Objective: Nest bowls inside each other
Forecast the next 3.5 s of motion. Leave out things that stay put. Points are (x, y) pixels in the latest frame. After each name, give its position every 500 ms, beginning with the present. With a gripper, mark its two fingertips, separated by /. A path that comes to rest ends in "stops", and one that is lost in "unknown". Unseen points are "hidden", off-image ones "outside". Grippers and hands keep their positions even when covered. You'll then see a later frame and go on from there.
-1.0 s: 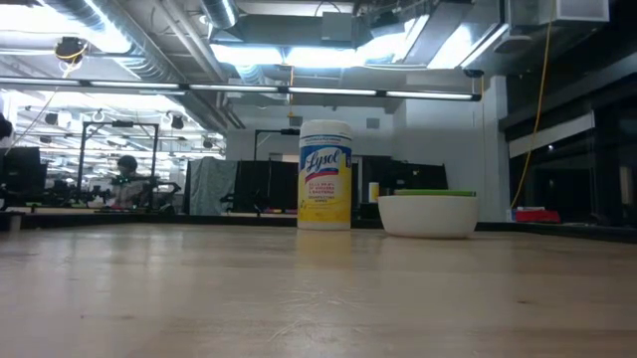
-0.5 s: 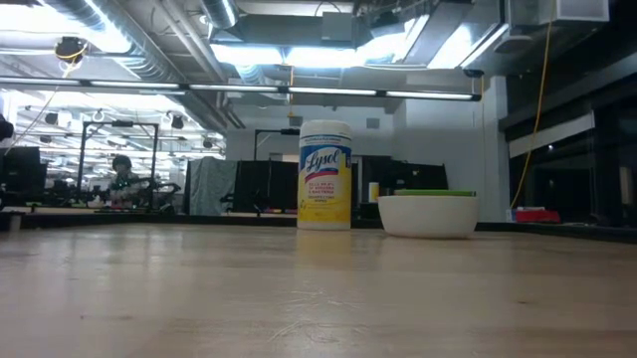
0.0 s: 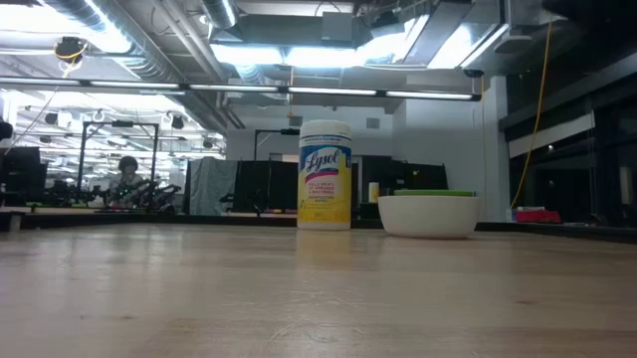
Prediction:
robot's left gripper: outside outside outside (162, 22)/(148, 4) (178, 110)/(180, 101) (189, 96)/(187, 81) (199, 108)/(201, 95) (199, 116)/(201, 106)
robot's right gripper: outside/(549, 1) (505, 36)/(496, 55) (487, 83)/(484, 100) (487, 91)/(483, 109) (484, 97)/(485, 115) (482, 75)/(478, 98) (474, 86)/(471, 104) (473, 112)/(473, 122)

